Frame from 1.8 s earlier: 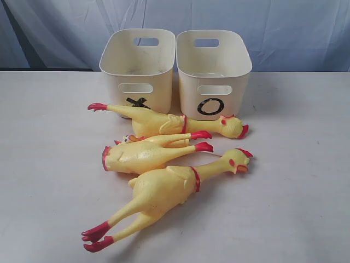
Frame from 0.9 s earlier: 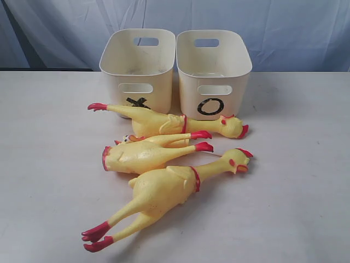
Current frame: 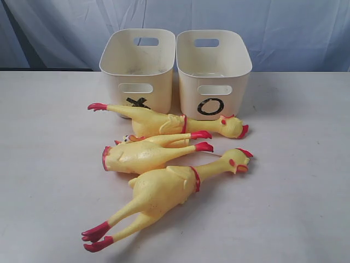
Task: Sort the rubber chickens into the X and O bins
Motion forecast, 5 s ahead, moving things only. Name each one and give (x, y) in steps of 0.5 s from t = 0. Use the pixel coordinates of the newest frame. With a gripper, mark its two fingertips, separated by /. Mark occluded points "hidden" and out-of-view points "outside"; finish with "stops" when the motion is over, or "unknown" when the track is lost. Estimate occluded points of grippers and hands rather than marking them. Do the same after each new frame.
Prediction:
robot's left gripper: outside outside outside outside (64, 59)/(64, 59) (148, 82)/(149, 82) (186, 104)/(201, 126) (194, 129)/(206, 158) (196, 139)/(205, 169) (194, 128)/(202, 157) (191, 132)/(195, 150)

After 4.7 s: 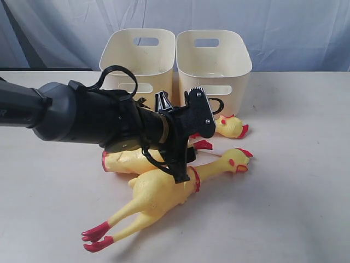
headless rubber chicken body: (146, 153) (144, 152) (144, 118) (145, 84) (145, 50) (133, 40) (121, 29) (115, 25) (131, 46) (136, 61) (134, 67)
robot's left gripper: (189, 127)/(196, 155) (192, 136)/(194, 145) (184, 135)/(186, 142) (199, 78)/(203, 87) (190, 9)/(195, 19) outside outside outside outside (117, 21)/(123, 14) (119, 27)/(132, 16)

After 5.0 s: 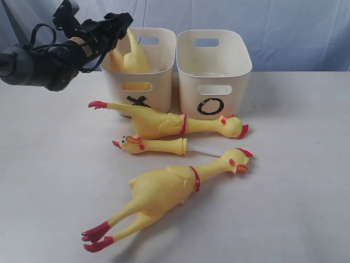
robot's left gripper: (119, 27)/(132, 16) (125, 16)/(140, 9) (140, 9)/(155, 16) (148, 19)/(156, 28) (145, 36)/(145, 36) (126, 39)/(126, 39) (40, 83)/(40, 83) (4, 111)/(7, 113) (53, 132)/(55, 136) (96, 126)/(106, 151) (108, 127)/(113, 153)

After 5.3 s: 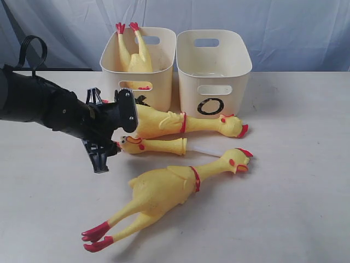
rubber chicken head and neck with white tube: (159, 146) (159, 147) (159, 148) (157, 152) (156, 143) (160, 111) (159, 38) (130, 15) (129, 24) (129, 33) (129, 59)
robot's left gripper: (115, 124)/(118, 151) (129, 129)/(130, 156) (130, 142)/(131, 154) (126, 146)/(127, 158) (120, 137)/(121, 149) (116, 118)/(119, 130) (124, 45)/(134, 51) (119, 37)/(129, 39) (126, 47)/(135, 48) (113, 53)/(126, 53) (108, 56)/(131, 57)

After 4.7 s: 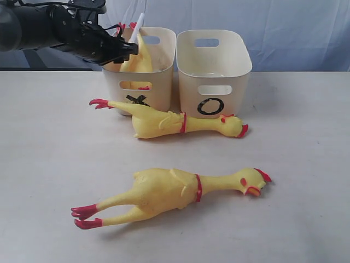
robot's left gripper: (109, 54)/(130, 55) (107, 52)/(131, 53) (110, 39)/(119, 41) (103, 56)/(105, 57) (111, 93)/(113, 95) (164, 143)/(166, 145) (144, 192)/(145, 195) (89, 145)/(91, 149) outside/(0, 87) outside outside
robot's right gripper: outside outside outside outside outside outside outside outside outside outside (316, 128)/(317, 128)

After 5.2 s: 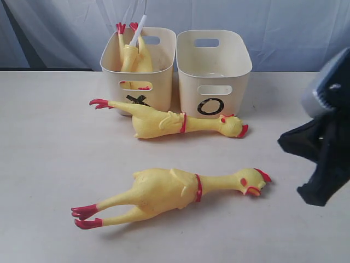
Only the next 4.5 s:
whole yellow rubber chicken: (170, 193) (170, 193) (170, 193) (170, 193) (170, 187) (168, 184) (154, 170) (138, 119) (168, 63) (210, 60)
robot's right gripper: (283, 144)/(283, 144) (249, 179)/(250, 172) (235, 188)/(237, 160) (232, 192)/(231, 168) (229, 190)/(228, 171) (229, 189)/(229, 177) (204, 190)/(207, 182) (183, 152)/(188, 148) (203, 69)/(209, 67) (227, 35)/(229, 34)

